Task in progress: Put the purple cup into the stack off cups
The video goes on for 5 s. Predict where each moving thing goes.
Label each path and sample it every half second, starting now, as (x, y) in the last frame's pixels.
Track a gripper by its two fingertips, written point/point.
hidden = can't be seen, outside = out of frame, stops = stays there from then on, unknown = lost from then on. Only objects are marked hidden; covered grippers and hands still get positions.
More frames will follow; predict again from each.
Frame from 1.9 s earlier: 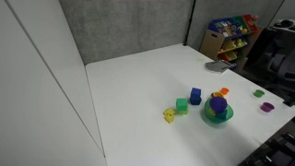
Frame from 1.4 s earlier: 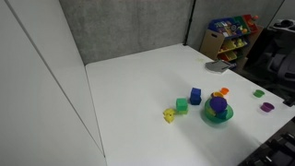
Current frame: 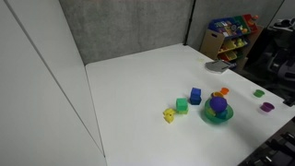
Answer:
purple cup: (267, 107) (267, 107) (267, 107) (267, 107) (267, 107) (267, 107) (267, 107) (266, 107) (265, 107) (258, 102) (244, 94)
gripper: (289, 67)/(276, 71) (286, 71)/(274, 76) (285, 71)/(272, 75) (287, 78)/(274, 80) (286, 88)/(273, 90) (279, 99)/(267, 101) (274, 104)/(262, 106) (268, 107)/(260, 109) (263, 108)/(261, 108) (257, 103)/(256, 103) (242, 94)/(241, 94)

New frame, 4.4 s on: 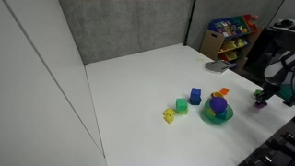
purple cup: (261, 104) (247, 95) (232, 90) (227, 91) (223, 91) (219, 91) (219, 92) (218, 94) (218, 95) stops
gripper: (259, 105)/(258, 105) (245, 95)/(244, 96) (230, 91)/(229, 91) (223, 91)/(222, 91) (219, 90)/(218, 91) (218, 92)/(217, 93) (217, 92)/(216, 93) (218, 93)/(217, 94) (220, 96)/(218, 97) (223, 92)/(215, 96) (224, 82)/(214, 87)

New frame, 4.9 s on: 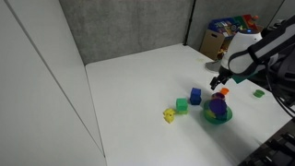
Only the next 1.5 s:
gripper: (224, 83)/(213, 88) (233, 76)/(221, 80) (252, 67)/(239, 71) (284, 49)/(269, 55)

